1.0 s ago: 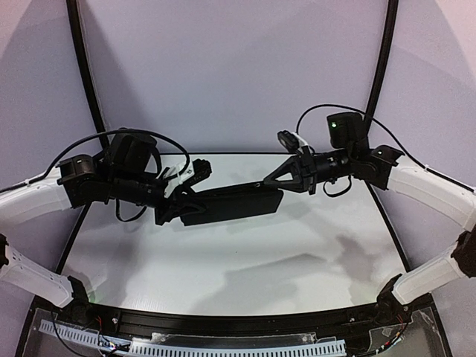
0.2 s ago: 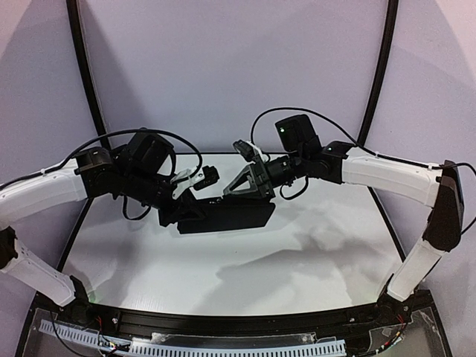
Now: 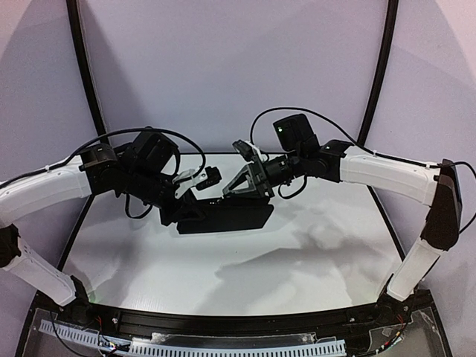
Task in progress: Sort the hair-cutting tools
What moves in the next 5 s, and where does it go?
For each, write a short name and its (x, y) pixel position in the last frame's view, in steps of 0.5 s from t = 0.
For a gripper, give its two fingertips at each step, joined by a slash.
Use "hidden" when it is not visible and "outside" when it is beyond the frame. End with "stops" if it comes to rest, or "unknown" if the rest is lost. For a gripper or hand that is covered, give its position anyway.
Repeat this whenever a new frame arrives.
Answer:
black zippered case: (225, 214) (207, 212) (204, 205) (214, 199) (217, 191) (212, 178) (206, 175) (202, 177) (204, 176) (208, 194) (212, 199)
left gripper: (205, 217)/(205, 209) (207, 218)/(196, 189) (190, 216)/(176, 187) (194, 216)/(179, 190) (214, 218)/(199, 195) (221, 208)/(203, 188) (222, 199)/(202, 182) (220, 197)/(204, 184) (212, 195)/(204, 189) (209, 211)/(203, 204) (211, 216)/(206, 209)
right gripper: (222, 192)/(223, 195) (222, 182)/(222, 185) (222, 168)/(222, 171) (222, 157)/(222, 160) (219, 148)/(219, 151) (219, 135)/(219, 138) (219, 126)/(219, 129) (223, 125)/(223, 128) (235, 128)/(235, 131) (230, 147)/(230, 151) (224, 152)/(224, 155)

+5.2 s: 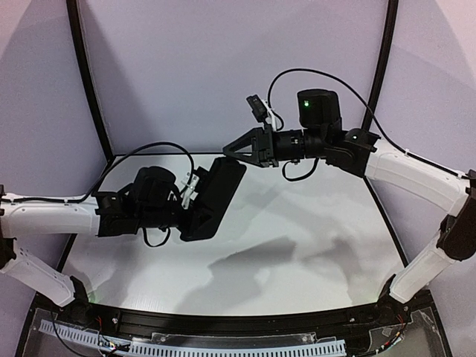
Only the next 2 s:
black zippered case: (213, 199) (213, 221) (237, 229) (232, 234) (228, 238)
left gripper: (212, 216)/(207, 209) (216, 237)/(210, 229) (242, 240)/(236, 233) (186, 219)/(178, 209) (141, 202)/(132, 190)
right gripper: (222, 150)/(223, 152) (300, 140)/(300, 144) (306, 172)/(306, 176) (325, 176)/(325, 180) (340, 179)/(341, 183)

